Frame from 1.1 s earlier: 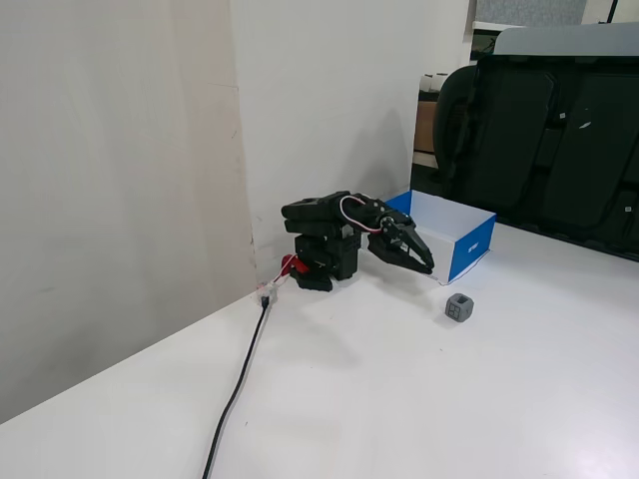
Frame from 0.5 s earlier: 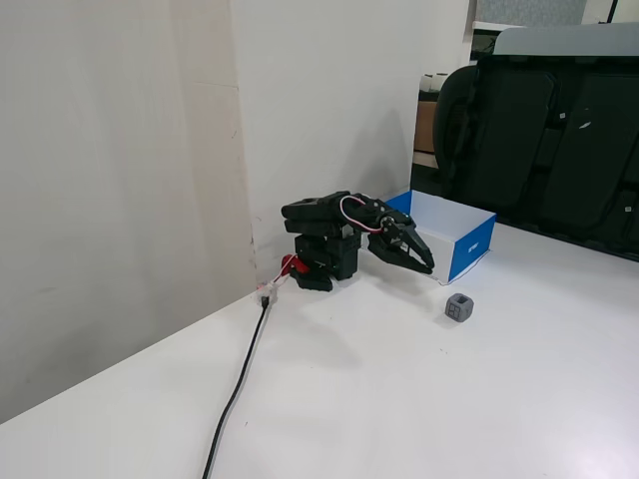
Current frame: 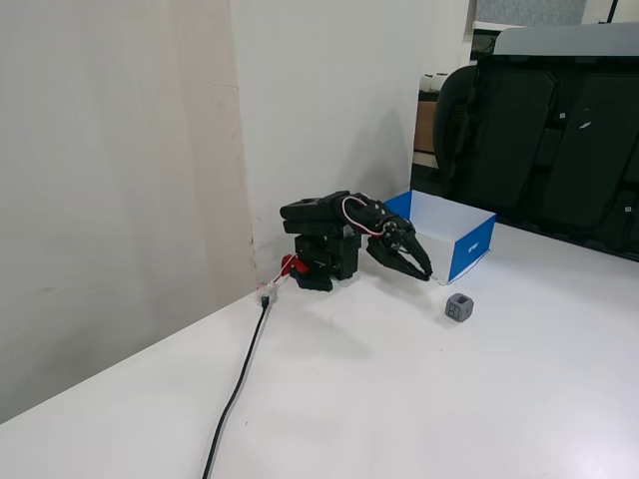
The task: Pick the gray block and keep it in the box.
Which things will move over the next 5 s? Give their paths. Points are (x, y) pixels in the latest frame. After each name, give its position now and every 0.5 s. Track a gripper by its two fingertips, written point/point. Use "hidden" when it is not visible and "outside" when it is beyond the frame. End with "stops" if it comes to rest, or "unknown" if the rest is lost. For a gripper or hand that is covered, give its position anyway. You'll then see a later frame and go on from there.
gray block: (459, 307) (459, 307) (459, 307) (459, 307) (459, 307) (459, 307) (455, 306) (450, 306) (446, 279) (445, 234) (443, 190)
black robot gripper: (428, 279)/(431, 274) (431, 249)/(434, 245) (440, 242)/(444, 238) (446, 261)/(459, 258) (444, 280)/(483, 276) (437, 300)/(475, 301) (437, 305)/(472, 307) (437, 305)/(464, 307) (437, 280)/(458, 279) (438, 239)/(454, 234) (439, 198)/(449, 189)

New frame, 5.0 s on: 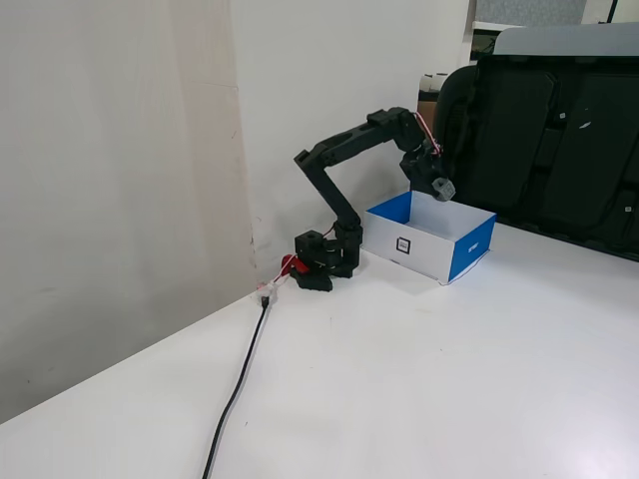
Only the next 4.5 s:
black robot gripper: (439, 198)/(449, 189) (434, 212)/(449, 195) (444, 207)/(455, 196) (455, 215)/(460, 210) (460, 238)/(465, 233) (447, 263)/(451, 257) (436, 270)/(440, 264) (426, 283)/(430, 278) (420, 287)/(423, 283) (413, 291)/(416, 287)

